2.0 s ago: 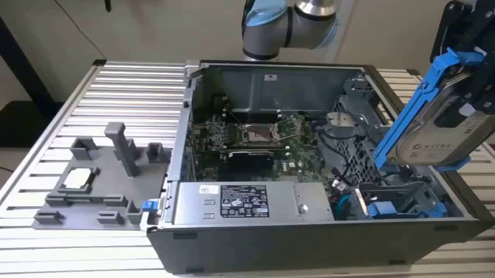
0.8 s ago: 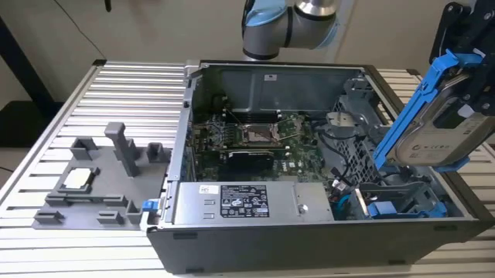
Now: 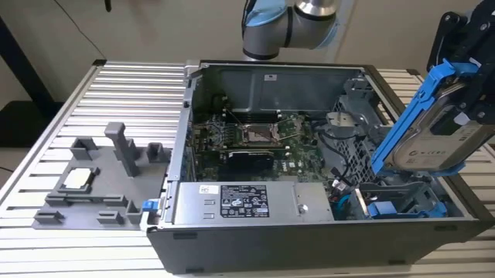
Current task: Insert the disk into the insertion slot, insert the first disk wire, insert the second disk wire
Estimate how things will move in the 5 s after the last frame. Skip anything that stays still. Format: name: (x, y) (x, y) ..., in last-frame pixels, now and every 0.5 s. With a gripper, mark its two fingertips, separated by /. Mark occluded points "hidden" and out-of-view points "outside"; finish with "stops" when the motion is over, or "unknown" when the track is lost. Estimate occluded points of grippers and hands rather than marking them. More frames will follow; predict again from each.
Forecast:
hard disk in blue caddy: (443, 127) (441, 130) (439, 133) (439, 136) (438, 136) (437, 137) (435, 138) (434, 142) (431, 145) (429, 149) (427, 153)
gripper: (428, 117)/(440, 131) (425, 121)/(437, 135) (425, 124)/(436, 138) (424, 126)/(436, 140) (424, 127)/(436, 141) (423, 128)/(435, 142) (422, 129)/(434, 143) (420, 132)/(431, 146) (420, 135)/(431, 149) (422, 139)/(433, 153) (420, 143)/(431, 158)

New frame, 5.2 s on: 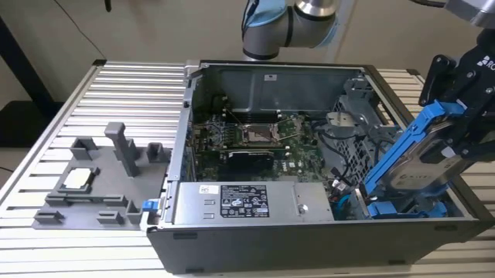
hard disk in blue caddy: (426, 154) (423, 158) (421, 161) (418, 164) (417, 165) (414, 169) (411, 172) (408, 176) stops
gripper: (418, 145)/(429, 159) (417, 148)/(427, 162) (414, 151)/(424, 165) (412, 154)/(422, 168) (409, 158)/(419, 172) (407, 159)/(416, 173) (404, 162)/(413, 176) (401, 167)/(410, 180) (399, 169)/(408, 183) stops

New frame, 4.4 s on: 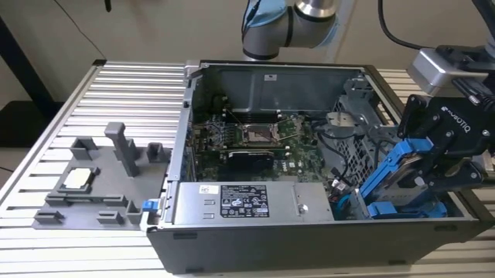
hard disk in blue caddy: (407, 178) (407, 179) (406, 180) (406, 181) (406, 181) (405, 181) (405, 181) (400, 187) (393, 197) (391, 202) (391, 202)
gripper: (399, 169)/(407, 183) (398, 168)/(408, 184) (397, 165)/(411, 187) (398, 166)/(410, 186) (399, 169)/(407, 183) (399, 169)/(407, 182) (396, 167)/(404, 181) (396, 166)/(405, 182) (399, 160)/(410, 178) (404, 154)/(416, 172) (406, 148)/(418, 166)

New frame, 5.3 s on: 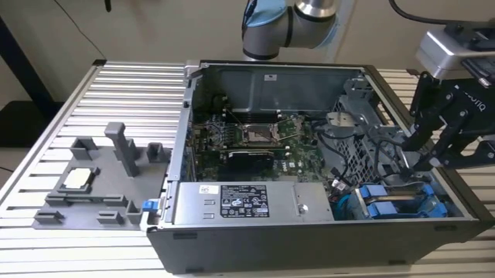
gripper: (411, 147)/(422, 165) (410, 148)/(423, 166) (411, 148)/(425, 166) (414, 148)/(428, 166) (414, 148)/(429, 166) (418, 148)/(433, 165) (420, 147)/(435, 165) (422, 147)/(437, 164) stops

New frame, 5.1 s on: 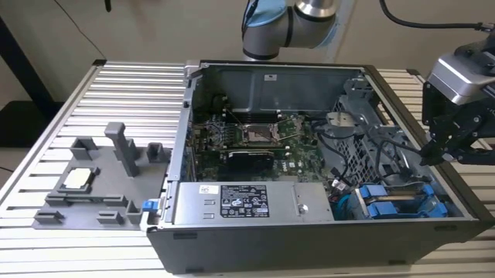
gripper: (426, 149)/(436, 160) (429, 152)/(433, 157) (429, 152)/(433, 157) (429, 152)/(434, 157) (430, 153)/(435, 159) (428, 154)/(432, 160) (423, 155)/(427, 160) (422, 156)/(425, 162) stops

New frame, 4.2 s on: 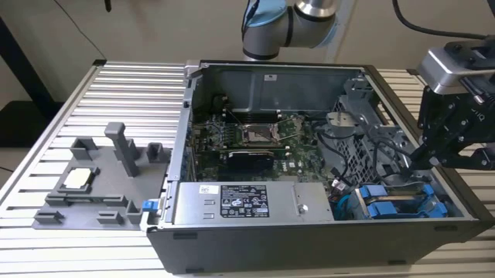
gripper: (420, 158)/(423, 163) (420, 158)/(423, 163) (420, 159)/(424, 165) (418, 163)/(421, 168) (416, 165)/(420, 170) (416, 165)/(419, 171) (416, 168)/(419, 173) (415, 171)/(418, 176) (415, 172)/(418, 178) stops

